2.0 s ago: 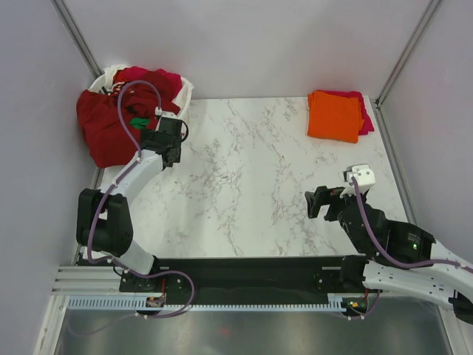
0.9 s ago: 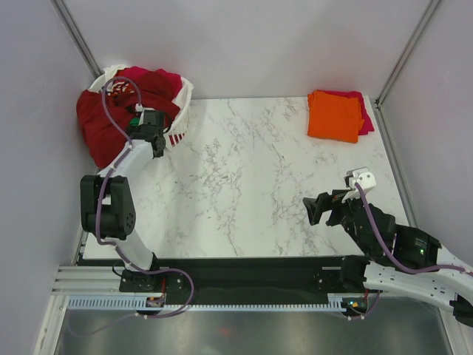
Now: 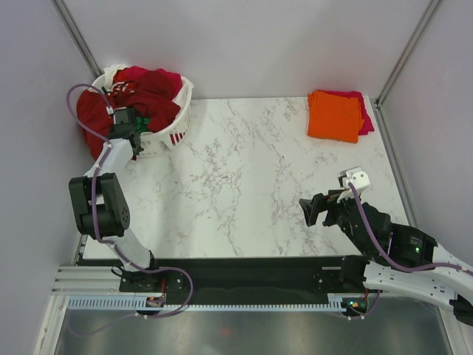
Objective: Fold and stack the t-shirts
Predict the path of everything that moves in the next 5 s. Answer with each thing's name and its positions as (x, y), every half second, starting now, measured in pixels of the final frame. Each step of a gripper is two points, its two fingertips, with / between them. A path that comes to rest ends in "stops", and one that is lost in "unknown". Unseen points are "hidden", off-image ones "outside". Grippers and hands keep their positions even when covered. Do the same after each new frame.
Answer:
dark red t-shirt: (104, 122) (113, 122) (117, 121) (118, 120) (118, 120) (118, 119) (129, 111) (201, 62) (267, 233) (270, 253) (270, 253)
robot's left gripper: (129, 153)/(129, 153) (186, 38)/(186, 38) (226, 84)/(251, 99) (114, 139)/(138, 129) (126, 145)/(144, 134) (136, 138)/(136, 138) (125, 102)/(125, 102) outside (196, 121)/(208, 118) (182, 175)/(200, 166) (202, 200)/(222, 195)
robot's right gripper: (299, 200)/(325, 191) (299, 200)/(326, 191) (302, 198)/(329, 190) (302, 198)/(329, 190) (302, 198)/(329, 190) (301, 198)/(328, 191) (300, 199)/(327, 191) (301, 198)/(328, 190) (308, 196)/(335, 190) (304, 196)/(332, 190) (289, 196)/(316, 194)

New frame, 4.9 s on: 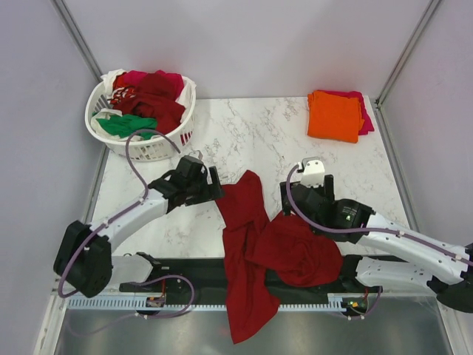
dark red t-shirt: (270, 253) (270, 253) (268, 252) (266, 251) (265, 251) (265, 251) (260, 241) (247, 213) (251, 207) (246, 207) (250, 215)
robot's left gripper: (203, 199)/(223, 194) (211, 192)/(227, 188) (220, 185)/(220, 185) (195, 183)/(195, 183) (195, 189)/(195, 189) (195, 190)/(195, 190) (194, 185)/(194, 185) (151, 130)/(151, 130) (123, 131)/(123, 131) (170, 109)/(170, 109) (177, 196)/(177, 196)
robot's right gripper: (287, 198)/(315, 194) (289, 205)/(315, 204) (288, 205)/(313, 204) (293, 212)/(314, 216) (281, 212)/(297, 214) (280, 207)/(282, 207) (289, 191)/(289, 191) (346, 135)/(346, 135) (396, 148)/(396, 148) (344, 124)/(344, 124) (307, 209)/(331, 217)

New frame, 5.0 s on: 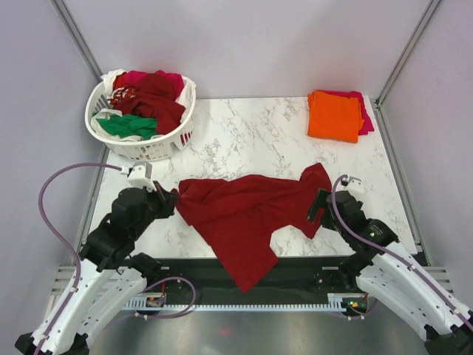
dark red t-shirt: (250, 215) (250, 215) (250, 215) (250, 215) (250, 215) (251, 214) (257, 214) (262, 214) (265, 211) (261, 204) (259, 198)
robot's left gripper: (177, 194)/(177, 194) (174, 196)/(174, 196) (173, 196)/(173, 196) (173, 196)/(173, 196) (173, 196)/(173, 196) (173, 196)/(173, 196) (141, 156)/(141, 156) (26, 173)/(26, 173) (152, 72)/(152, 72) (195, 112)/(216, 109) (186, 131)/(208, 131)
robot's right gripper: (308, 210)/(331, 217) (309, 184)/(326, 190) (314, 190)/(327, 196) (312, 191)/(323, 196) (317, 194)/(317, 194) (316, 185)/(316, 185) (363, 127)/(363, 127) (470, 156)/(470, 156) (386, 100)/(386, 100) (342, 127)/(366, 136) (291, 123)/(314, 127)

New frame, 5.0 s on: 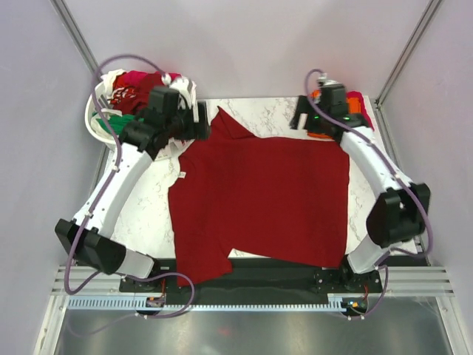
robot's left gripper: (186, 131)/(208, 131) (172, 188)/(191, 188) (167, 192)/(186, 192) stops
robot's right gripper: (291, 123)/(314, 127) (232, 125)/(241, 122) (232, 131)/(240, 128) (229, 132)/(237, 129) (231, 137)/(237, 135) (234, 136)/(239, 134) (239, 134)/(251, 130) (239, 134)/(251, 130) (252, 127)/(264, 124) (243, 131)/(251, 128) (242, 132)/(248, 129)

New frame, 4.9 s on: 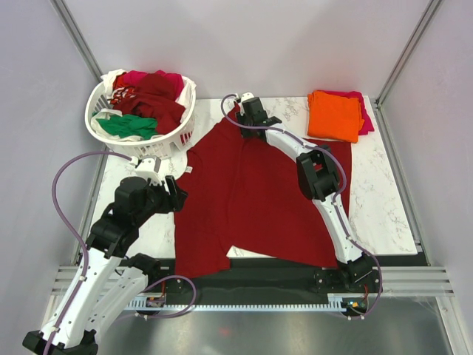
robot's left gripper: (169, 192)/(186, 193) (169, 192)/(186, 193) (169, 192)/(186, 193) (169, 192)/(186, 193) (169, 192)/(186, 193) (170, 193)/(186, 193) (179, 194)/(195, 193) (198, 175)/(214, 173) (186, 246)/(211, 242) (176, 269)/(199, 262) (179, 271)/(185, 269)
robot's right gripper: (242, 132)/(248, 129) (242, 132)/(247, 130) (243, 134)/(246, 133) (245, 133)/(245, 133) (264, 122)/(264, 122) (265, 110)/(285, 109) (280, 121)/(303, 121) (304, 150)/(325, 159) (260, 191)/(284, 189) (277, 203)/(301, 201) (281, 208)/(305, 207)

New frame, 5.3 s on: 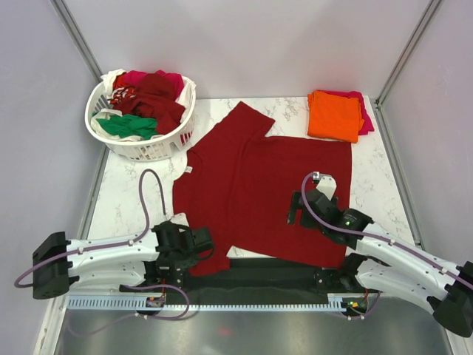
dark red t-shirt: (262, 194) (265, 191) (265, 191) (265, 191) (264, 187) (263, 183) (261, 179) stops
robot's left gripper: (192, 263)/(192, 263) (198, 233)/(198, 233) (199, 228)/(199, 228) (205, 227)/(205, 227) (205, 228)/(205, 228) (187, 219)/(187, 219) stops
robot's right gripper: (288, 214)/(312, 217) (328, 212)/(349, 229) (317, 235)/(337, 252) (314, 254)/(324, 262) (313, 251)/(313, 251) (311, 221)/(311, 221) (293, 179)/(313, 188) (313, 215)/(327, 223) (316, 219)/(325, 224) (320, 222)/(325, 225) (322, 222)/(322, 222)

